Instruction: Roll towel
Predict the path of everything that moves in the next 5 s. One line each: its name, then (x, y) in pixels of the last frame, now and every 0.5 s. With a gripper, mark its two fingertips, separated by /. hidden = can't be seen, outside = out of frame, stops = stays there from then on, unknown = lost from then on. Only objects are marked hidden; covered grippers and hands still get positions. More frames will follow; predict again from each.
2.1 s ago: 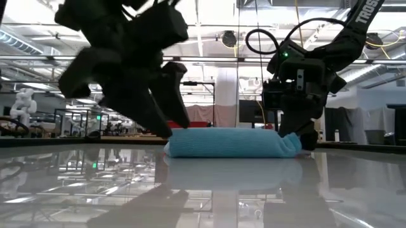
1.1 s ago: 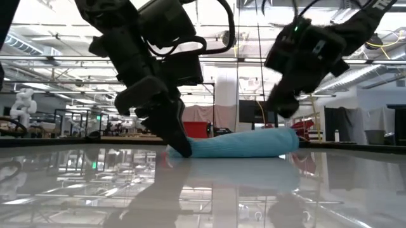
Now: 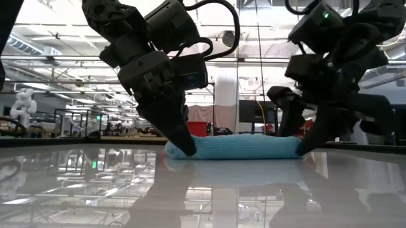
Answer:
light blue towel: (235, 147) (238, 145) (253, 141) (256, 139) (255, 141) (255, 141) (254, 141) (255, 144) (254, 143) (259, 142) (261, 144)
robot's left gripper: (190, 157)/(190, 156) (186, 155)/(186, 154) (200, 138)/(201, 136) (198, 130)/(198, 128) (194, 129)/(197, 113) (191, 76)/(182, 56) (200, 96)/(183, 97) (194, 144)/(181, 151) (195, 158)/(192, 160) (201, 154)/(200, 154) (195, 154)/(194, 154)
robot's right gripper: (299, 152)/(280, 145) (291, 166)/(286, 165) (313, 142)/(313, 143) (314, 143)/(314, 144) (314, 152)/(315, 153) (313, 151)/(313, 152) (308, 149)/(308, 150) (305, 148)/(305, 149) (290, 129)/(292, 137) (300, 73)/(292, 93) (341, 78)/(313, 85)

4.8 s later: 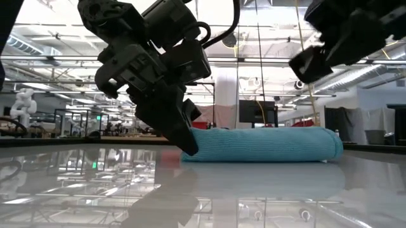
light blue towel: (261, 144) (261, 144) (254, 143) (258, 142) (262, 138) (254, 140) (246, 141) (239, 142) stops
robot's left gripper: (195, 154)/(194, 154) (196, 152)/(195, 151) (198, 145)/(197, 144) (201, 124)/(200, 122) (186, 139)/(186, 138) (183, 145)/(183, 142) (174, 150)/(175, 148) (172, 151)/(173, 148) (170, 151)/(171, 148) (171, 149)/(172, 146) (176, 141)/(177, 137)
robot's right gripper: (325, 66)/(305, 79) (340, 122)/(311, 119) (329, 167)/(303, 158) (312, 164)/(300, 164) (333, 141)/(332, 142) (312, 141)/(312, 142) (310, 136)/(311, 146) (316, 86)/(304, 103) (317, 93)/(295, 99) (290, 126)/(273, 127) (290, 138)/(276, 139)

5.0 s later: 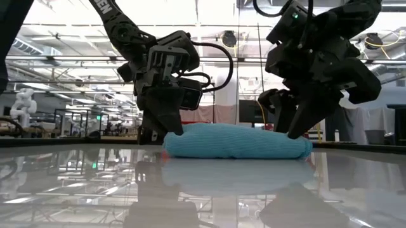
light blue towel: (237, 141) (232, 139) (238, 135) (246, 138) (246, 139) (245, 140) (246, 140) (245, 140) (244, 141) (244, 145) (245, 146)
robot's left gripper: (176, 141)/(177, 137) (174, 142)/(177, 129) (182, 112)/(184, 97) (171, 102)/(169, 91) (211, 73)/(208, 68) (216, 101)/(210, 98) (216, 121)/(212, 121) (213, 142)/(210, 143) stops
robot's right gripper: (290, 138)/(276, 139) (276, 137)/(272, 139) (282, 135)/(282, 136) (288, 132)/(288, 133) (294, 149)/(294, 149) (289, 137)/(289, 138) (284, 128)/(284, 129) (279, 118)/(281, 129) (273, 84)/(265, 101) (286, 122)/(279, 129) (294, 156)/(290, 159)

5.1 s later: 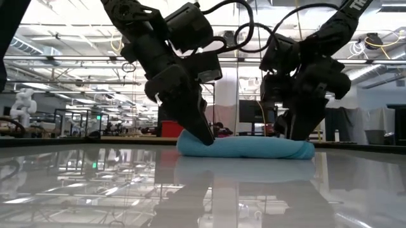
robot's left gripper: (212, 143)/(209, 143) (214, 98)/(212, 93) (177, 33)/(175, 28) (122, 34)/(121, 27) (110, 63)/(111, 56) (110, 81)/(111, 74) (110, 85)/(111, 78) stops
robot's right gripper: (295, 152)/(292, 156) (294, 77)/(287, 90) (331, 2)/(320, 19) (373, 4)/(364, 18) (355, 25)/(351, 37) (330, 47)/(326, 59) (324, 74)/(321, 85) stops

